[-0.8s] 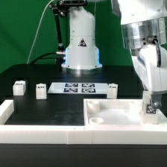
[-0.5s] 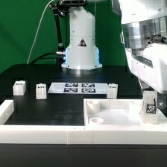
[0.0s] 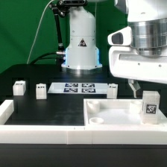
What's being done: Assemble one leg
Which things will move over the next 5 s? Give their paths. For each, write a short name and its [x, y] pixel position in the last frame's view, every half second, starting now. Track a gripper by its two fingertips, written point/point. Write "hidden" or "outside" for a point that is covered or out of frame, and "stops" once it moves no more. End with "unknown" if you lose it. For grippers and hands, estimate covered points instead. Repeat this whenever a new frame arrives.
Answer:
gripper: [142, 98]/outside [135, 101]/outside [139, 102]/[157, 101] [141, 102]/[156, 102] [141, 101]/[152, 103] [144, 99]/[149, 103] [144, 98]/[151, 105] [139, 97]/[160, 104] [137, 101]/outside [135, 102]/[166, 101] [142, 102]/[157, 101]

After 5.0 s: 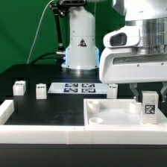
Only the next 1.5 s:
white table leg with tags: [150, 108] [142, 107] [133, 107] [131, 106]
white square tabletop: [120, 114] [115, 113] [109, 112] [108, 111]
gripper: [142, 102]/[157, 101] [139, 101]/[153, 102] [125, 99]/[137, 102] [119, 99]/[144, 105]

